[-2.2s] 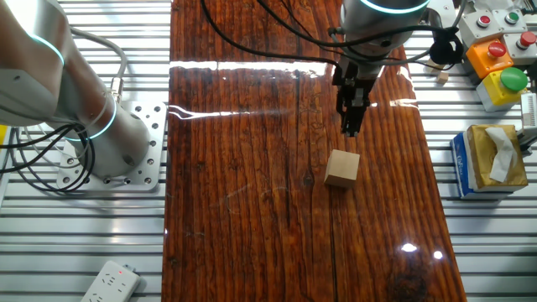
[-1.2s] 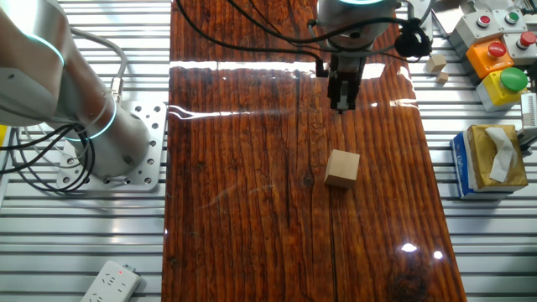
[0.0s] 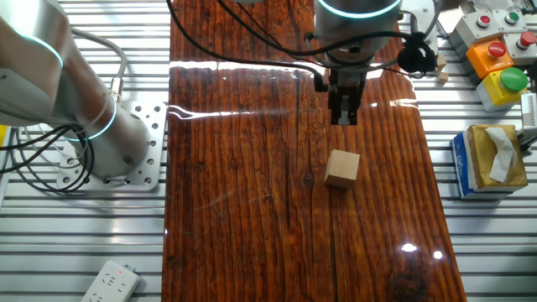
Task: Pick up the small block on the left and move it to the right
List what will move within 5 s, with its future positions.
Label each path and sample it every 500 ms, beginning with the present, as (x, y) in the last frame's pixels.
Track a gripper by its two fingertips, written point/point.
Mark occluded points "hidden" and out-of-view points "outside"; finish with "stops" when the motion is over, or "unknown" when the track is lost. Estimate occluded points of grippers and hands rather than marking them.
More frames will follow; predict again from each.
gripper: (341, 119)/(341, 119) (346, 125)/(346, 125) (355, 127)/(356, 137) (361, 127)/(362, 141) (362, 120)/(364, 152) (361, 128)/(366, 167) (361, 140)/(365, 170) (361, 143)/(365, 174) (360, 143)/(365, 181) (359, 146)/(363, 183) (356, 148)/(359, 185)

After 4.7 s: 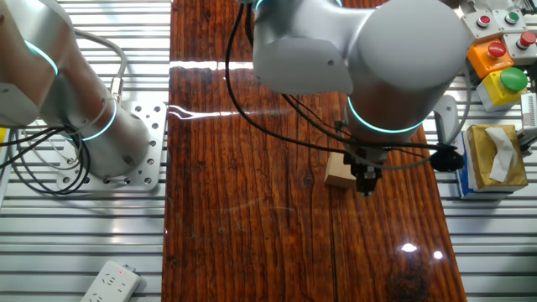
gripper: (359, 147)/(362, 185) (354, 148)/(356, 185) (351, 147)/(351, 183) (351, 141)/(349, 177) (349, 142)/(348, 177) (348, 143)/(347, 178) (346, 145)/(346, 179) (345, 146)/(344, 180) (343, 153)/(343, 187) (343, 157)/(343, 184) (343, 158)/(343, 183)

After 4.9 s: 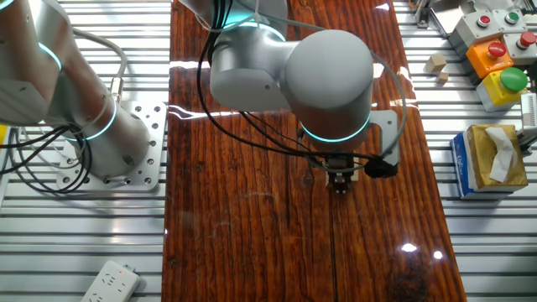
wooden block: (341, 171) (341, 170) (345, 168) (349, 166) (351, 159) (353, 153) (355, 144) (356, 133) (358, 121) (356, 112) (358, 103)
gripper: (343, 158)/(343, 183) (343, 158)/(342, 184) (347, 156)/(347, 182) (351, 153)/(351, 180) (353, 148)/(353, 176) (355, 139)/(355, 167) (357, 127)/(355, 155) (359, 115)/(357, 143) (360, 102)/(358, 130) (359, 93)/(355, 120) (361, 82)/(356, 109)

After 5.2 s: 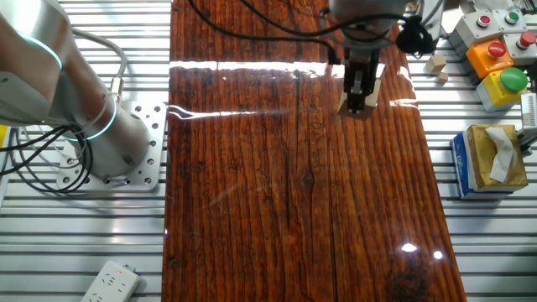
wooden block: (359, 99) (362, 87) (363, 78) stops
gripper: (363, 80)/(358, 106) (366, 69)/(360, 95) (366, 60)/(362, 85) (366, 58)/(363, 84) (365, 58)/(364, 83) (365, 58)/(364, 83) (365, 58)/(364, 83) (362, 58)/(363, 83) (360, 59)/(362, 84) (362, 58)/(367, 83) (361, 58)/(369, 83)

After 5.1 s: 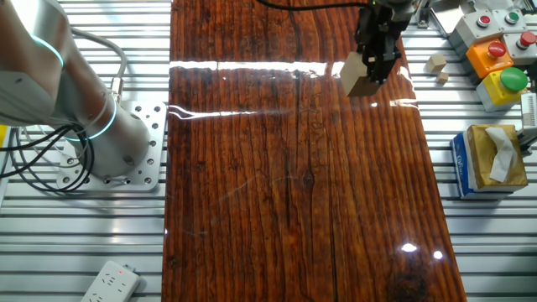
wooden block: (362, 75) (362, 75) (361, 75) (361, 75) (361, 73) (362, 60) (364, 34) (361, 16) (356, 2) (350, 2) (346, 1)
gripper: (360, 59)/(369, 83) (359, 59)/(369, 83) (359, 59)/(369, 83) (359, 59)/(369, 83) (359, 58)/(369, 82) (360, 47)/(369, 71) (363, 17)/(369, 40) outside/(364, 17) outside/(357, 4) outside outside

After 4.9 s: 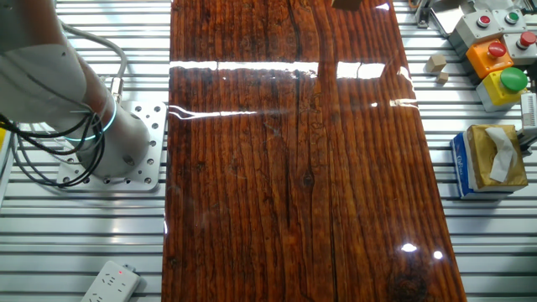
wooden block: (347, 1) (343, 0) (339, 1) (334, 3) (332, 6) stops
gripper: outside outside outside outside/(332, 9) stops

